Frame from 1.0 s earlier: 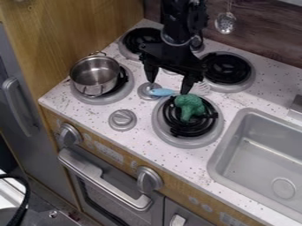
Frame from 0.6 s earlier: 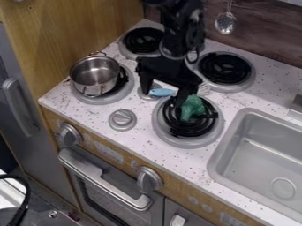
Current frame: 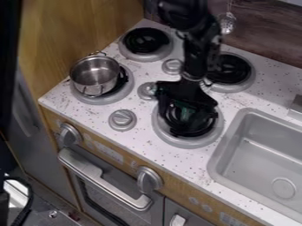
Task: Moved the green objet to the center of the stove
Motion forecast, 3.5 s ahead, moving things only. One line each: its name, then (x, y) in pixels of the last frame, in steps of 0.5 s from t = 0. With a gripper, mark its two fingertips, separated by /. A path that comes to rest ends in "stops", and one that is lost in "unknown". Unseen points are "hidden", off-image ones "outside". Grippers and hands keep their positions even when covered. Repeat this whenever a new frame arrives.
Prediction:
green toy broccoli: (190, 107) (193, 108) (191, 105) (186, 97) (173, 63) (156, 49) (152, 62) (151, 72)
black robot gripper: (162, 116)/(193, 129) (177, 115)/(208, 126) (174, 106)/(205, 116) (171, 97)/(200, 108) (159, 65)/(187, 73) (142, 51)/(168, 58) (139, 65)/(164, 71) (139, 74)/(165, 78)

